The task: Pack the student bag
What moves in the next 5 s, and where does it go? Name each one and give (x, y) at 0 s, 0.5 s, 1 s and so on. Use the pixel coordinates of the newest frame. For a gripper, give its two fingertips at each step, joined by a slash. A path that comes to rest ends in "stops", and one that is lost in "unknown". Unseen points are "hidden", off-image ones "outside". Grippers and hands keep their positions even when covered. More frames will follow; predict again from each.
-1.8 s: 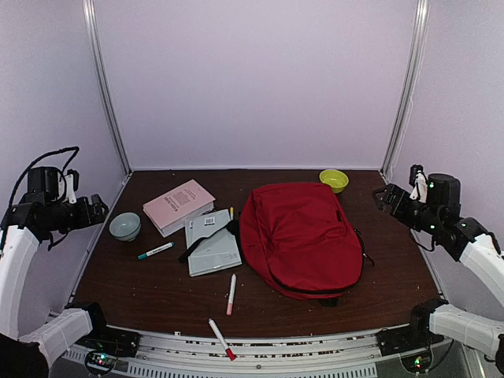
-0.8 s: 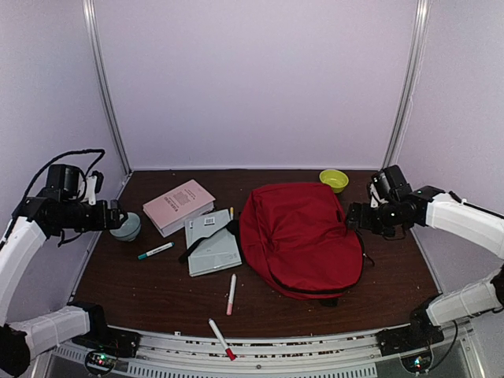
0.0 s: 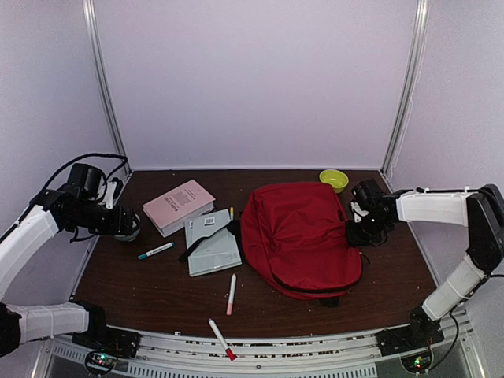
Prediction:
red backpack: (302, 239) (327, 250) (311, 255) (313, 254) (316, 254) (320, 256) (325, 258) (326, 257) (325, 247) (323, 247) (319, 248)
robot's left gripper: (117, 226)/(140, 226) (183, 219)/(205, 227) (228, 250)/(251, 260) (242, 264)/(266, 273) (260, 273)/(269, 276) (277, 254)/(279, 255) (254, 263)/(273, 273) (275, 270)/(276, 271) (276, 222)/(277, 223) (253, 203)/(272, 211) (261, 242)/(279, 256)
robot's right gripper: (351, 241)/(351, 241) (375, 259)/(376, 259) (339, 276)/(356, 279) (362, 243)/(390, 250) (365, 244)/(375, 246) (374, 248)/(375, 248) (365, 257)/(386, 268) (370, 262)/(373, 263) (366, 261)/(367, 261) (363, 264)/(364, 265) (352, 267)/(353, 268)

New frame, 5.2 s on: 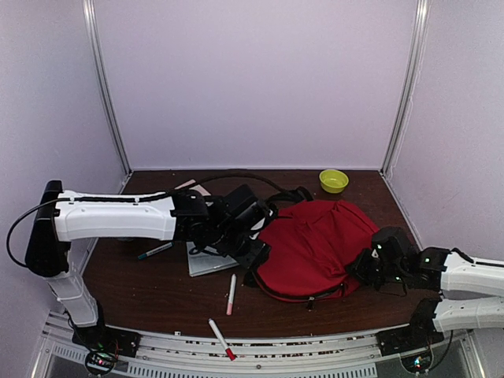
red backpack: (317, 248) (313, 247) (309, 243) (329, 245) (337, 243) (332, 242) (326, 240) (320, 237) (320, 237) (321, 237) (325, 240)
robot's left gripper: (248, 245)/(267, 258) (261, 238)/(286, 255) (272, 278)/(290, 290) (268, 268)/(284, 279) (260, 248)/(276, 260) (268, 269)/(287, 283) (284, 281)/(300, 291) (287, 270)/(303, 278) (289, 267)/(301, 272) (297, 266)/(298, 266) (287, 273)/(287, 273)
robot's right gripper: (345, 268)/(346, 269) (344, 262)/(345, 263) (342, 251)/(343, 252) (362, 262)/(362, 263) (352, 266)/(353, 267) (345, 262)/(346, 263) (342, 256)/(343, 257) (338, 247)/(339, 248) (338, 246)/(339, 247) (337, 243)/(338, 244) (352, 245)/(353, 246)

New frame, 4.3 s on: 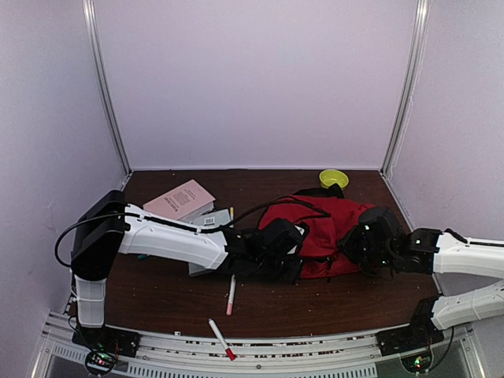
red backpack: (320, 236) (324, 239) (328, 242) (331, 243) (333, 243) (334, 243) (330, 246) (328, 247) (327, 252) (329, 256) (330, 258)
robot's left gripper: (297, 266)/(299, 267) (293, 269)/(293, 270) (285, 275)/(285, 276) (285, 271)/(286, 271) (285, 267)/(286, 267) (290, 259)/(291, 259) (291, 248)/(292, 248) (281, 244)/(282, 244) (275, 247)/(275, 247) (281, 251)/(281, 252) (288, 254)/(288, 255)
robot's right gripper: (337, 243)/(338, 244) (344, 242)/(345, 243) (353, 254)/(360, 259) (339, 255)/(359, 257) (307, 257)/(328, 248) (297, 267)/(313, 257) (299, 267)/(303, 264) (318, 259)/(318, 259) (314, 265)/(331, 253) (294, 258)/(313, 243) (290, 260)/(300, 254)

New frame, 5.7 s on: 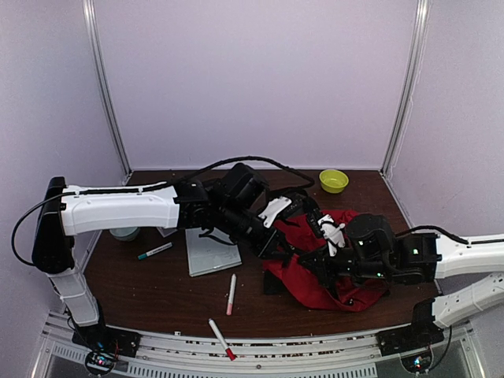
red backpack: (331, 258) (332, 259) (332, 260) (330, 261) (323, 269) (324, 272) (324, 272) (326, 274) (326, 275) (321, 276) (315, 277)
robot's left gripper: (290, 254)/(290, 255) (283, 256)/(283, 257) (266, 249)/(266, 249) (270, 247)/(271, 247) (265, 248)/(265, 249) (265, 251)/(265, 251) (263, 253)/(264, 253) (264, 252)/(264, 252) (274, 257)/(275, 257) (251, 259)/(252, 260) (250, 266)/(251, 267)
robot's right gripper: (299, 260)/(300, 260) (314, 263)/(314, 262) (316, 264)/(317, 263) (313, 267)/(314, 266) (286, 280)/(304, 265) (274, 283)/(281, 277) (280, 282)/(292, 272) (287, 282)/(288, 281) (301, 284)/(301, 284) (291, 290)/(291, 289) (285, 290)/(285, 289)

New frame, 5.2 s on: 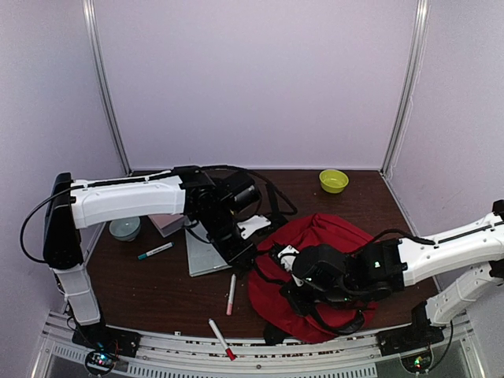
red backpack: (313, 277) (314, 278) (308, 280) (304, 280) (304, 280) (303, 280) (303, 279) (303, 279) (304, 279) (307, 274) (317, 259)
robot's left gripper: (248, 268)/(248, 269) (250, 259)/(250, 260) (238, 264)/(238, 264) (234, 270)/(235, 271) (237, 269)/(238, 269) (227, 266)/(228, 267) (215, 249)/(232, 260) (229, 263)/(247, 271) (248, 269)/(261, 273) (259, 250)/(271, 253) (274, 219)/(286, 222)
robot's right gripper: (282, 290)/(282, 290) (282, 295)/(282, 295) (274, 309)/(283, 298) (238, 305)/(259, 286) (242, 293)/(243, 293) (239, 293)/(240, 291) (240, 293)/(265, 271) (309, 268)/(334, 268) (310, 255)/(331, 262) (316, 228)/(331, 240) (329, 199)/(344, 211)

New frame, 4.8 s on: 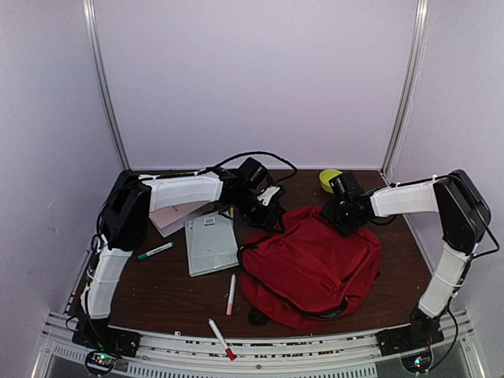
red backpack: (310, 266) (318, 258) (317, 258) (317, 258) (317, 258) (316, 257) (315, 253) (317, 257) stops
robot's left gripper: (271, 229)/(283, 232) (258, 207)/(275, 213) (178, 211)/(206, 224) (168, 226)/(196, 243) (167, 227)/(195, 245) (177, 224)/(204, 246) (184, 228)/(207, 254) (196, 235)/(215, 263) (204, 242)/(220, 271) (216, 246)/(228, 276) (224, 245)/(236, 274)
robot's right gripper: (324, 213)/(337, 226) (324, 180)/(341, 189) (290, 239)/(310, 224) (289, 281)/(302, 264) (289, 283)/(294, 277) (292, 280)/(297, 276) (304, 259)/(304, 259) (295, 269)/(296, 269) (327, 231)/(327, 231) (331, 231)/(332, 231) (332, 231)/(332, 231)

